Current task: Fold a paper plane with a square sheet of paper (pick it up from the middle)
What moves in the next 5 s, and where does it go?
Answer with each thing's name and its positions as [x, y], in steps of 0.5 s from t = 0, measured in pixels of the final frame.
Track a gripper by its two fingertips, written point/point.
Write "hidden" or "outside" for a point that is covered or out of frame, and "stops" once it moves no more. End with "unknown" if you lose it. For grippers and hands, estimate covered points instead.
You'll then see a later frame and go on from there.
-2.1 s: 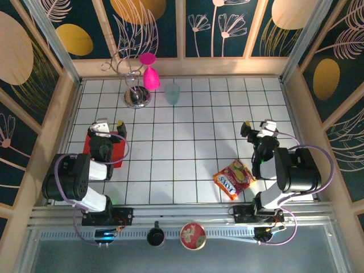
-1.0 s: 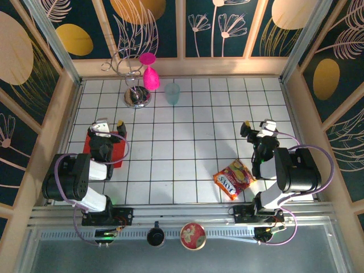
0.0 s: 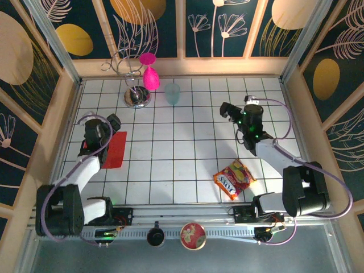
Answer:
red square sheet of paper: [104, 150] [104, 150] [112, 147] [166, 143] [181, 143] [185, 144] [185, 144] [187, 144] stops
robot's left gripper: [96, 128]/[111, 117] [100, 145]/[114, 133] [113, 146]/[122, 138] [164, 141]/[172, 135] [180, 135]/[190, 132] [143, 138]/[157, 128] [144, 137]/[159, 127] [153, 140]/[164, 133] [172, 148]/[181, 141] stops
robot's right gripper: [225, 104]/[242, 110] [205, 112]/[219, 118] [204, 112]/[217, 118] [214, 112]/[228, 120] [206, 112]/[217, 115] [181, 127]/[190, 127] [176, 122]/[185, 122] [188, 122]/[197, 125] [197, 118]/[205, 122] [197, 133]/[202, 134] [199, 137]/[202, 137]

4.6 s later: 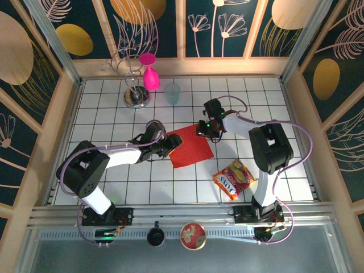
red square sheet of paper: [189, 146] [187, 146] [185, 147] [184, 148] [180, 149] [176, 150] [174, 145] [179, 129] [183, 120] stops
robot's left gripper: [174, 148]/[181, 142] [173, 148]/[179, 143] [173, 149]/[178, 144] [170, 150]/[176, 144] [168, 151]/[176, 143] [168, 150]/[176, 142] [170, 148]/[174, 144] [173, 122]/[176, 120] [179, 118]/[181, 116] stops
robot's right gripper: [198, 134]/[202, 134] [199, 136]/[203, 137] [197, 137]/[201, 138] [192, 139]/[195, 140] [184, 142]/[187, 143] [178, 146]/[181, 147] [181, 143]/[184, 145] [197, 115]/[203, 120] [190, 115]/[193, 119] [191, 117]/[192, 119] [191, 118]/[192, 119]

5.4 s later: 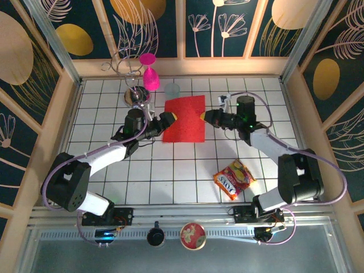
red square sheet of paper: [185, 120] [204, 113] [181, 138] [184, 141] stops
robot's left gripper: [169, 123]/[175, 117] [155, 128]/[167, 120] [157, 137]/[167, 130] [166, 142]/[175, 137] [173, 143]/[180, 140] [175, 143]/[179, 141] stops
robot's right gripper: [200, 116]/[200, 117] [202, 108]/[202, 108] [183, 128]/[183, 128] [188, 135]/[188, 135] [190, 137]/[190, 137] [191, 136]/[194, 137] [200, 129]/[204, 131] [199, 133]/[203, 135] [191, 136]/[193, 137] [188, 136]/[189, 137] [187, 140]/[188, 140]

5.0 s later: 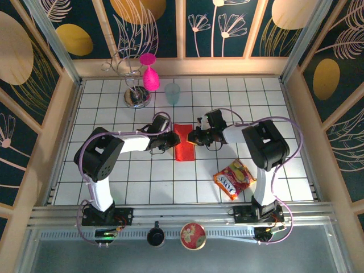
robot's left gripper: [175, 144]/[178, 143] [175, 143]/[179, 141] [176, 127]/[180, 126] [186, 134]/[186, 134] [187, 134]/[187, 134] [186, 135]/[186, 135] [185, 136]/[185, 136] [179, 140]/[179, 140] [167, 140]/[167, 140] [183, 141]/[183, 141] [176, 149]/[176, 149]

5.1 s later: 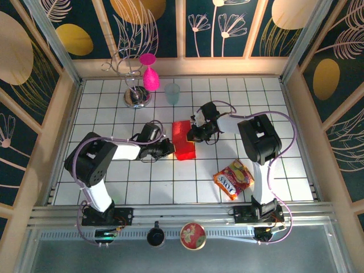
red square sheet of paper: [183, 140] [184, 140] [184, 140] [184, 140] [184, 140] [184, 140] [184, 141] [184, 142] [184, 143] [183, 146] [183, 148]
robot's left gripper: [174, 150]/[174, 150] [183, 140]/[183, 140] [180, 153]/[180, 153] [172, 155]/[172, 155] [183, 152]/[183, 152] [178, 159]/[178, 159] [177, 153]/[177, 153] [180, 144]/[180, 144] [178, 145]/[178, 145] [177, 151]/[177, 151] [178, 147]/[178, 147]

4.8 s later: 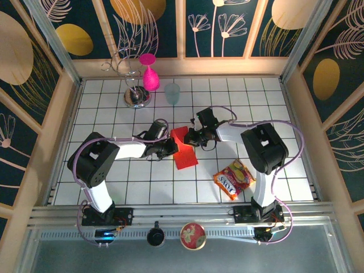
robot's left gripper: [177, 150]/[177, 150] [177, 143]/[177, 143] [179, 142]/[179, 142] [176, 144]/[176, 144] [174, 145]/[174, 145] [164, 141]/[164, 141] [177, 137]/[177, 137] [169, 136]/[169, 136] [171, 129]/[171, 129] [170, 132]/[170, 132] [160, 127]/[160, 127]

